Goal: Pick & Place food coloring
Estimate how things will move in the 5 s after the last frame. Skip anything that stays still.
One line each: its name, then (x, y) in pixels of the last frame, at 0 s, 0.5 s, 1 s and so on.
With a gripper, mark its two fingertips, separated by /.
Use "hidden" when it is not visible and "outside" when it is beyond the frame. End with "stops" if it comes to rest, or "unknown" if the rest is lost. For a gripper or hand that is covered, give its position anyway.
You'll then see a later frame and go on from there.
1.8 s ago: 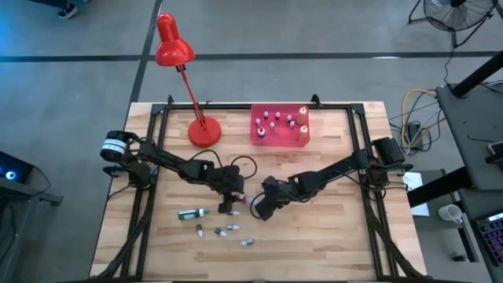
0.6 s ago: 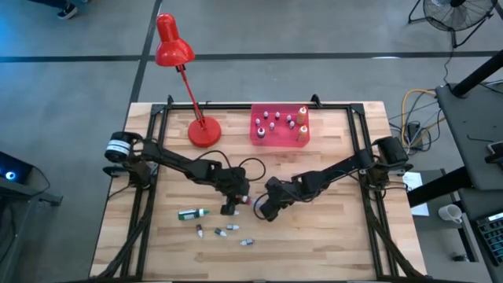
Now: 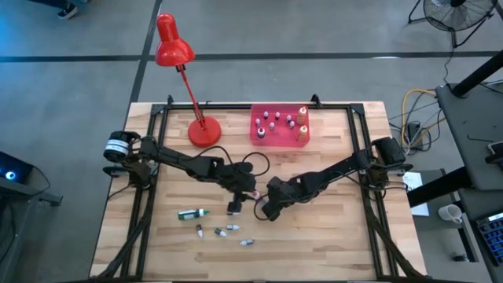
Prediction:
large red food coloring bottle: (255, 196) (258, 199) (261, 202) (263, 203) (263, 203) (263, 203) hidden hidden hidden hidden (282, 122)
robot's left gripper: (257, 193)/(255, 198) (259, 192)/(258, 198) (249, 193)/(248, 199) (235, 192)/(234, 197) (216, 181)/(217, 186) (213, 178)/(214, 182) stops
robot's right gripper: (269, 204)/(271, 202) (268, 203)/(270, 201) (275, 205)/(276, 202) (274, 201)/(275, 198) (272, 206)/(272, 194) (264, 206)/(264, 194) (262, 207)/(262, 195) (262, 206)/(262, 197) (261, 204)/(260, 198) (273, 146)/(277, 142) (281, 125)/(285, 122)

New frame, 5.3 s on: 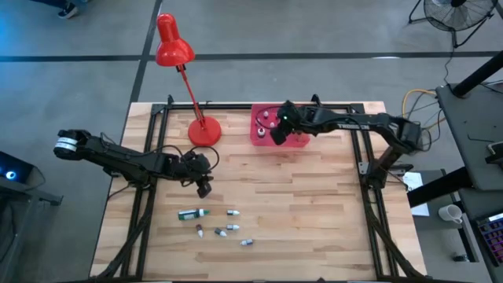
large green food coloring bottle: (193, 214) (193, 214) (193, 214) (193, 214) (193, 214) (193, 214) (193, 214) (194, 213) (206, 211) (218, 211) (221, 210)
robot's left gripper: (212, 172)/(214, 177) (212, 170)/(214, 174) (212, 170)/(214, 174) (212, 170)/(214, 174) (207, 182)/(208, 187) (194, 199)/(194, 204) (178, 214)/(177, 220) (179, 220)/(180, 225) (194, 215)/(194, 220) (207, 213)/(207, 218) (210, 217)/(210, 222)
robot's right gripper: (280, 125)/(284, 122) (278, 120)/(282, 117) (276, 123)/(281, 117) (281, 125)/(288, 118) (271, 156)/(274, 146) (249, 189)/(249, 177) (236, 202)/(235, 189) (230, 203)/(227, 191) (230, 206)/(229, 195) (225, 209)/(224, 198) (229, 211)/(229, 199)

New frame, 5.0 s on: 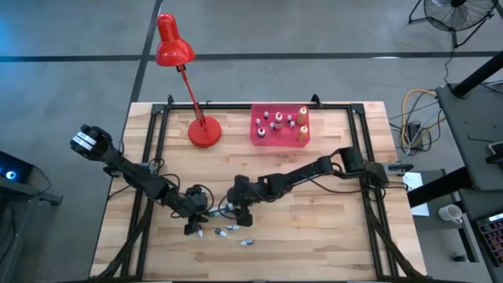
large green food coloring bottle: (221, 210) (222, 210) (222, 209) (232, 199) (259, 197) (292, 203) (309, 211) (311, 215) (310, 215) hidden hidden
robot's right gripper: (229, 211)/(229, 199) (231, 212)/(230, 202) (233, 210)/(232, 204) (235, 207)/(235, 201) (272, 190)/(273, 186) (301, 198)/(304, 195) (316, 214)/(321, 210) (311, 217)/(317, 211) (304, 209)/(312, 200) (303, 198)/(305, 184) (313, 219)/(310, 205)

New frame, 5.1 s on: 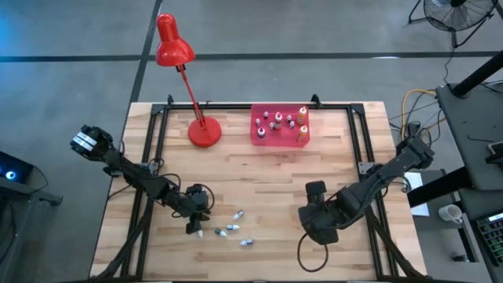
robot's right gripper: (312, 220)/(309, 206) (313, 222)/(310, 208) (312, 221)/(310, 208) (312, 220)/(311, 209) (312, 217)/(311, 209) (297, 169)/(299, 164) (291, 126)/(294, 123) (289, 134)/(291, 130) (290, 134)/(295, 127) (286, 136)/(292, 126) (267, 164)/(265, 150)

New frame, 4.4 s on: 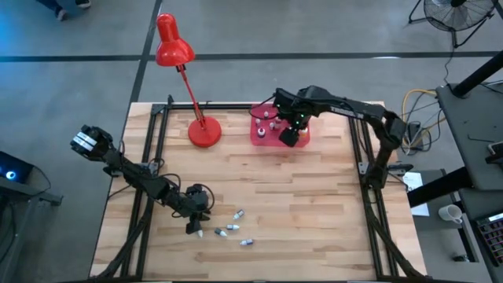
robot's left gripper: (212, 214)/(211, 219) (212, 214)/(212, 219) (214, 217)/(215, 221) (220, 204)/(220, 209) (210, 203)/(210, 208) (196, 221)/(196, 226) (190, 229)/(191, 232) (199, 232)/(197, 238) (197, 217)/(195, 223) (195, 229)/(191, 234) (200, 228)/(196, 231)
robot's right gripper: (290, 137)/(296, 127) (267, 157)/(265, 143) (263, 169)/(265, 156) (274, 197)/(277, 185) (275, 228)/(274, 214) (266, 249)/(263, 236) (264, 248)/(261, 235) (283, 234)/(277, 223) (281, 227)/(276, 216) (270, 216)/(266, 205) (269, 213)/(265, 202)

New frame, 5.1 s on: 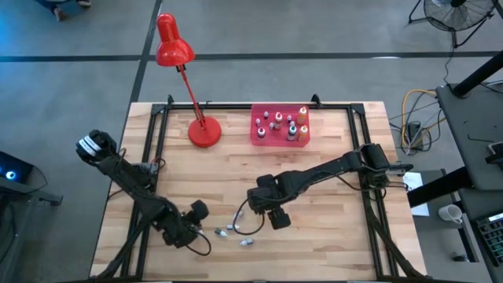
small red food coloring bottle: (200, 230) (203, 228) (206, 226) (212, 215) (227, 198) (236, 192) (240, 191) (240, 190) (241, 188) hidden hidden
robot's left gripper: (201, 227)/(197, 231) (202, 227)/(198, 231) (206, 225)/(204, 227) (212, 213)/(211, 216) (229, 199)/(229, 202) (237, 188)/(238, 191) (239, 187)/(240, 190) (239, 187)/(240, 190) (240, 185)/(240, 188) (240, 183)/(241, 186) (235, 181)/(238, 188)
robot's right gripper: (269, 213)/(265, 201) (268, 213)/(264, 201) (267, 213)/(263, 201) (266, 206)/(265, 194) (251, 201)/(247, 188) (244, 200)/(241, 187) (243, 196)/(241, 184) (244, 193)/(243, 186) (243, 190)/(243, 185) (245, 184)/(245, 182) (256, 161)/(256, 159)

